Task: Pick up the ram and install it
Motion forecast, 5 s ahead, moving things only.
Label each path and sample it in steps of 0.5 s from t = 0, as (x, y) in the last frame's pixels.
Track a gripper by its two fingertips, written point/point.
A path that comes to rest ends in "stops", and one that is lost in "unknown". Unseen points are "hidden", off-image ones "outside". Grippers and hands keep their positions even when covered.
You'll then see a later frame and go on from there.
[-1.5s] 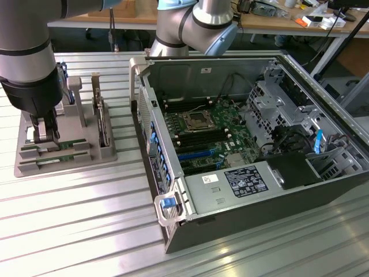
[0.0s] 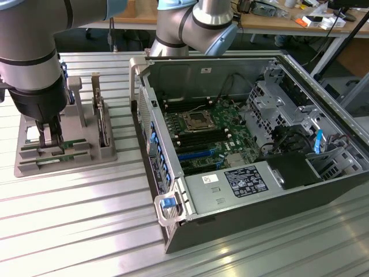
gripper: (57, 142)/(58, 153) (57, 143)/(58, 153) (58, 144)/(59, 154) (59, 145)/(59, 156) (59, 148)/(60, 158) (58, 150)/(59, 160) (58, 151)/(59, 160) (57, 153)/(58, 162) (57, 153)/(58, 163) (58, 158)/(58, 159) (58, 158)/(58, 159)

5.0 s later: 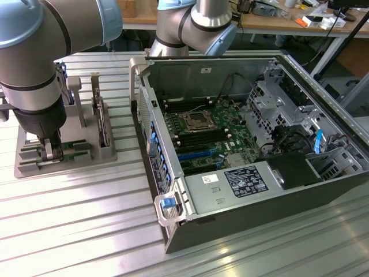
green RAM stick: (54, 160) (54, 160) (54, 160) (54, 159) (54, 159) (52, 156) (51, 152) (50, 149) (48, 147) stops
gripper: (58, 158)/(58, 159) (58, 157)/(58, 158) (58, 157)/(58, 158) (58, 157)/(58, 158) (58, 157)/(58, 158) (56, 153)/(56, 154) (54, 149)/(54, 149) (53, 146)/(53, 147) (52, 144)/(52, 144) stops

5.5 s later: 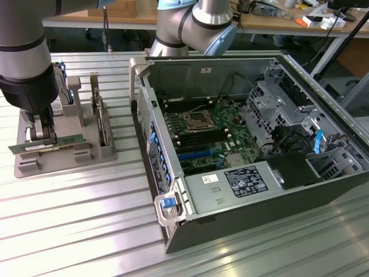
green RAM stick: (46, 144) (46, 144) (45, 143) (45, 142) (45, 141) (44, 140) (43, 138) stops
gripper: (51, 141)/(51, 142) (50, 140)/(50, 141) (50, 140)/(50, 141) (50, 139)/(50, 140) (49, 138)/(49, 139) (49, 137)/(49, 137) (48, 135)/(48, 136) stops

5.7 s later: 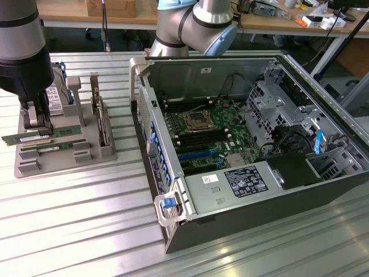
green RAM stick: (42, 135) (41, 134) (40, 132) (39, 130) (38, 128) (37, 127) (37, 125) (36, 124) (36, 122) (35, 121) (34, 118)
gripper: (46, 131)/(46, 132) (46, 130)/(46, 131) (45, 129)/(45, 130) (44, 126)/(44, 127) (43, 124)/(43, 125) (42, 122)/(42, 123) (41, 120)/(41, 121) (41, 119)/(41, 120) (40, 117)/(40, 118) (40, 116)/(40, 117) (39, 114)/(39, 115)

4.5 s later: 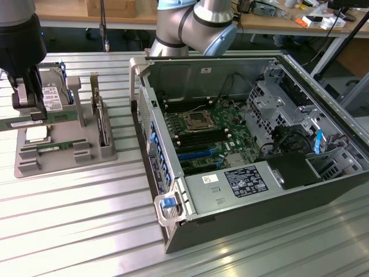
green RAM stick: (35, 121) (34, 118) (33, 117) (32, 114) (31, 112) (30, 109) (29, 106) (27, 103) (26, 100) (25, 97) (24, 93)
gripper: (40, 116)/(40, 117) (39, 114)/(39, 115) (38, 112)/(38, 113) (37, 110)/(37, 111) (36, 107)/(36, 108) (34, 104)/(34, 105) (33, 102)/(33, 102) (32, 99)/(32, 100) (31, 95)/(31, 96) (29, 92)/(29, 93) (28, 88)/(28, 89)

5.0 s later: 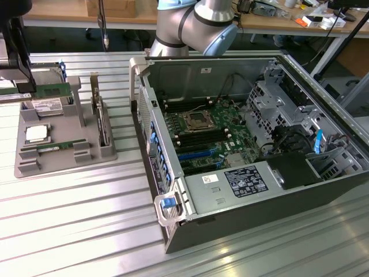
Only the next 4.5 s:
green RAM stick: (24, 93) (22, 89) (23, 88) (27, 87) (33, 87) (36, 86) (40, 86) (43, 86) (47, 86) (51, 85)
gripper: (28, 88)/(28, 89) (25, 83)/(25, 84) (25, 82)/(25, 83) (31, 82)/(31, 83) (38, 82)/(38, 82) (41, 81)/(41, 82) (46, 81)/(46, 82) (50, 81)/(50, 82) (54, 81)/(54, 82) (59, 80)/(59, 81)

